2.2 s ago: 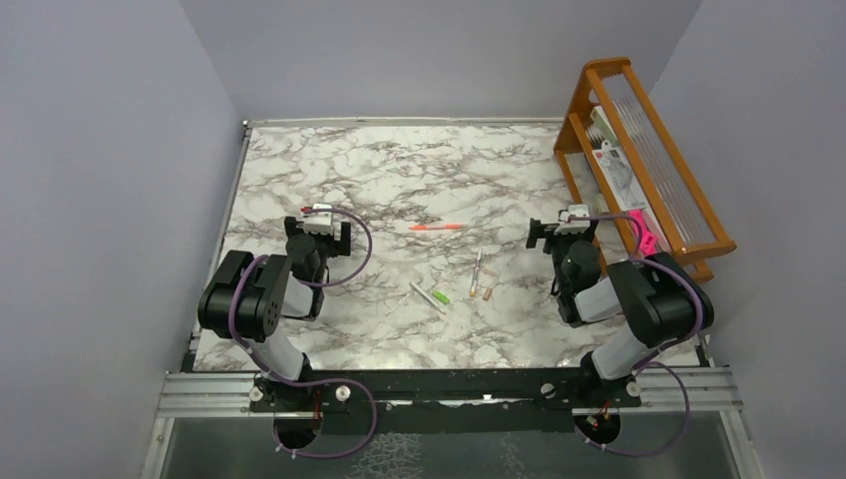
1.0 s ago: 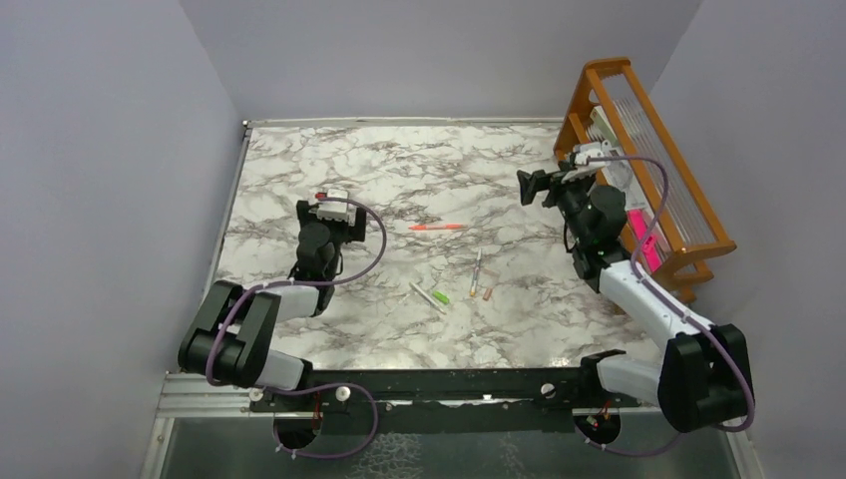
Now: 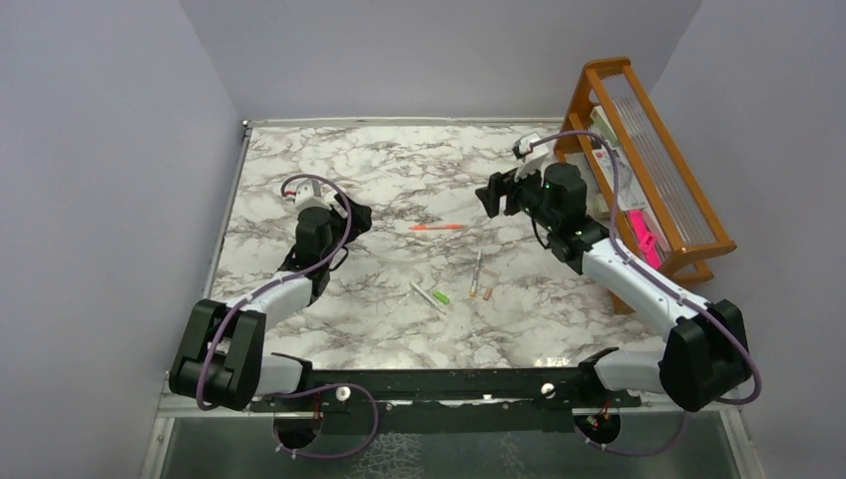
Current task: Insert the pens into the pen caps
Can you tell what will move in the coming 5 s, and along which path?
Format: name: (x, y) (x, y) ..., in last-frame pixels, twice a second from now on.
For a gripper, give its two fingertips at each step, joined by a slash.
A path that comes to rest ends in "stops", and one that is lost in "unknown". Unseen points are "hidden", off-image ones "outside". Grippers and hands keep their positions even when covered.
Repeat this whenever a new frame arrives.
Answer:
orange pen: (436, 228) (436, 228) (436, 228) (436, 228) (437, 232) (432, 218) (420, 216) (414, 216) (416, 217) (416, 213) (414, 206)
robot's left gripper: (346, 220)/(369, 208) (347, 224)/(371, 212) (349, 230)/(373, 218) (349, 231)/(373, 219) (348, 231)/(372, 219) (381, 216)/(402, 213) (395, 201)/(406, 207) (406, 200)/(407, 201) (412, 202)/(412, 202) stops
robot's right gripper: (476, 191)/(501, 178) (456, 207)/(479, 193) (434, 220)/(454, 202) (429, 232)/(441, 219) (434, 231)/(436, 229) (429, 218)/(431, 217) (413, 213)/(414, 212) (410, 215)/(411, 214) (412, 221)/(417, 211) (420, 234)/(423, 229) (418, 230)/(419, 228)

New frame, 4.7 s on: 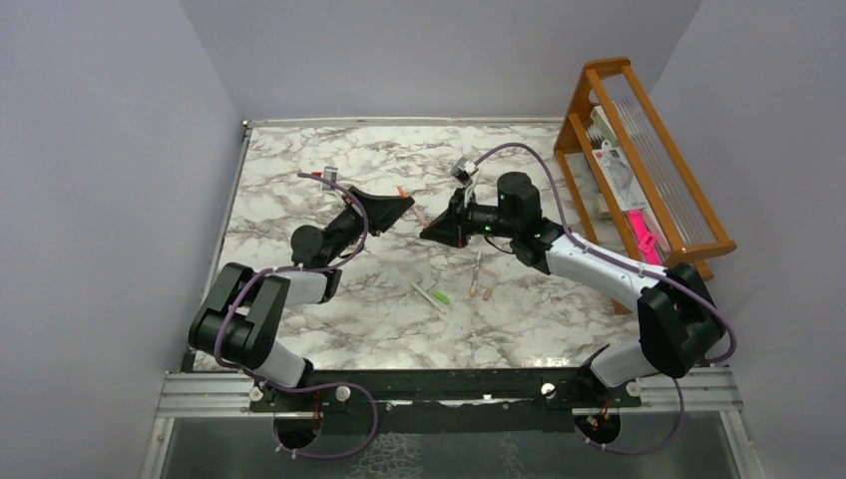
orange pen: (416, 212) (413, 203) (408, 198) (406, 195) (406, 196) (409, 205) (412, 213) stops
robot's left gripper: (413, 198)/(413, 198) (414, 198)/(416, 200) (417, 200)/(419, 202) (419, 201)/(419, 201) (416, 191)/(417, 191) (422, 212)/(423, 213) (422, 215)/(423, 216) stops
robot's right gripper: (421, 233)/(423, 231) (414, 228)/(415, 227) (410, 225)/(411, 224) (408, 226)/(409, 224) (443, 210)/(463, 205) (495, 250)/(497, 250) (495, 277)/(497, 277) (493, 276)/(495, 276) (493, 265)/(495, 266) (495, 261)/(498, 261) (499, 241)/(510, 243)

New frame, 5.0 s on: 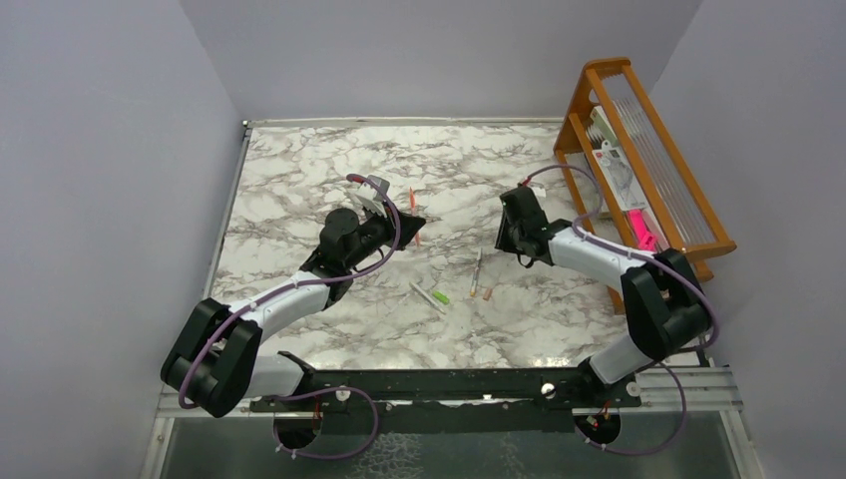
robot's right gripper: (499, 240)/(509, 242) (494, 225)/(497, 225) (497, 233)/(499, 234) (494, 240)/(496, 240) (489, 248)/(491, 248) (492, 262)/(494, 262) (493, 239)/(523, 248) (492, 242)/(512, 251) (489, 250)/(505, 257) (495, 257)/(505, 261) (500, 259)/(502, 260)

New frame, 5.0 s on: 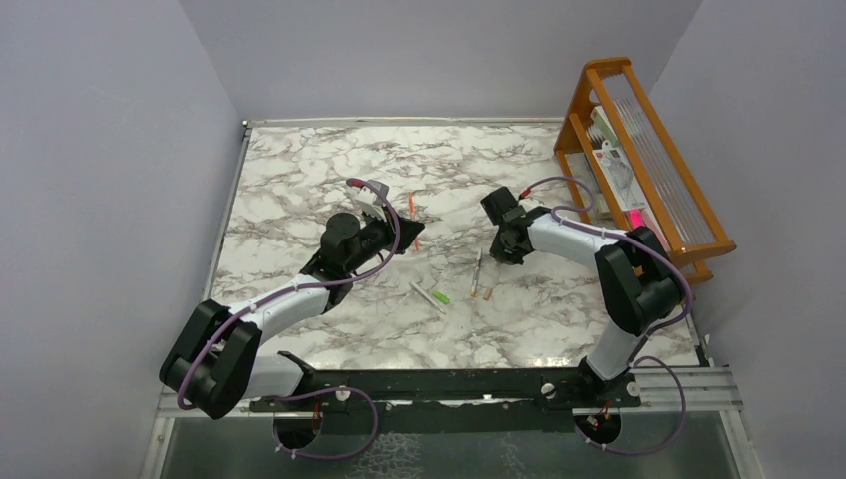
orange pen: (414, 222) (430, 231) (459, 246) (469, 248) (469, 248) (470, 249) (474, 251) (480, 247) (482, 242) stops
robot's left gripper: (423, 224)/(424, 224) (439, 242)/(440, 242) (474, 257)/(475, 258) (480, 255)/(480, 256) (480, 254)/(480, 255) (480, 254)/(480, 254) (483, 251)/(483, 252) (490, 247)/(490, 248) (491, 242)/(491, 242) stops
robot's right gripper: (500, 259)/(502, 260) (495, 237)/(498, 238) (484, 199)/(486, 199) (474, 200)/(476, 199) (473, 201)/(475, 200) (472, 207)/(474, 206) (475, 215)/(477, 214) (484, 212)/(485, 212) stops

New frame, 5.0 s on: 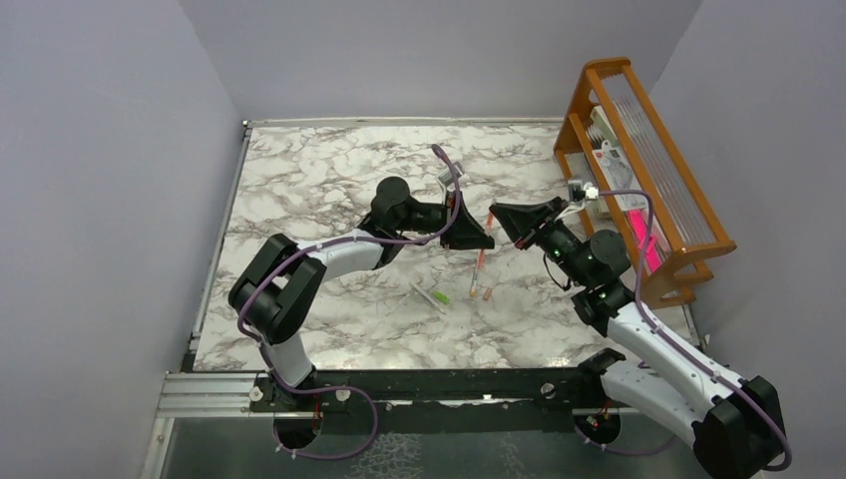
orange pen: (485, 239) (479, 208) (467, 192) (429, 209) (412, 214) stops
white pen with orange tip: (476, 273) (476, 273) (476, 273) (476, 273) (476, 273) (476, 273) (476, 273) (476, 273) (477, 272) (475, 252) (482, 222)
robot's left gripper: (494, 239)/(494, 239) (489, 213)/(489, 214) (479, 196)/(479, 196) (423, 207)/(425, 207) (415, 211)/(416, 211) (407, 217)/(416, 217) (406, 201)/(422, 200) (400, 205)/(416, 204) (400, 203)/(416, 201) (420, 214)/(435, 212) (454, 203)/(464, 205)
robot's right gripper: (489, 210)/(491, 210) (487, 224)/(488, 223) (484, 251)/(488, 250) (493, 250)/(506, 249) (493, 256)/(506, 254) (491, 259)/(504, 258) (478, 257)/(500, 257) (468, 253)/(489, 251) (471, 268)/(481, 267) (471, 259)/(474, 259) (485, 221)/(487, 221)

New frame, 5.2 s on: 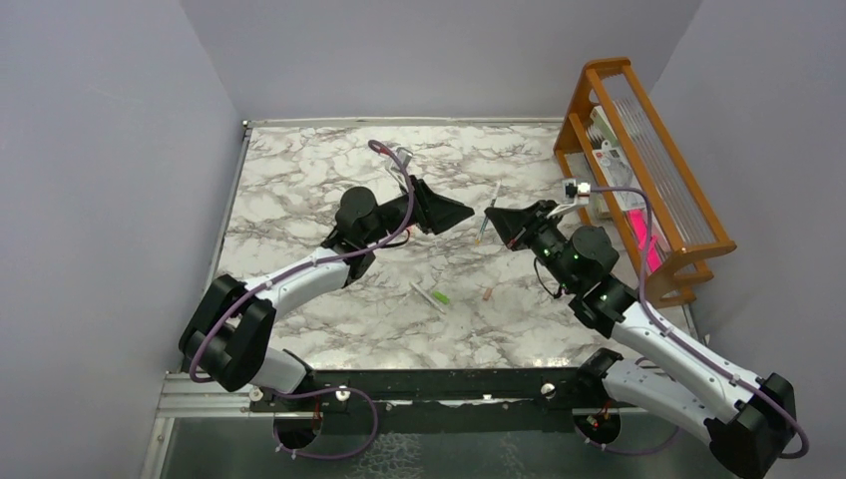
white pen with orange tip: (489, 210) (488, 206) (492, 204) (494, 206) (488, 213) (454, 209) (413, 205) (400, 206) stops
robot's left gripper: (466, 206)/(474, 211) (486, 221)/(491, 228) (494, 225)/(494, 226) (499, 228)/(499, 229) (503, 220)/(505, 224) (494, 216)/(494, 217) (422, 212)/(423, 212) (416, 209)/(418, 209) stops
robot's right gripper: (489, 208)/(491, 208) (487, 201)/(489, 201) (488, 203)/(491, 202) (490, 196)/(492, 196) (483, 202)/(484, 201) (484, 204)/(494, 200) (466, 240)/(468, 239) (447, 294)/(449, 293) (445, 300)/(446, 300) (443, 295)/(445, 294) (437, 289)/(448, 286)

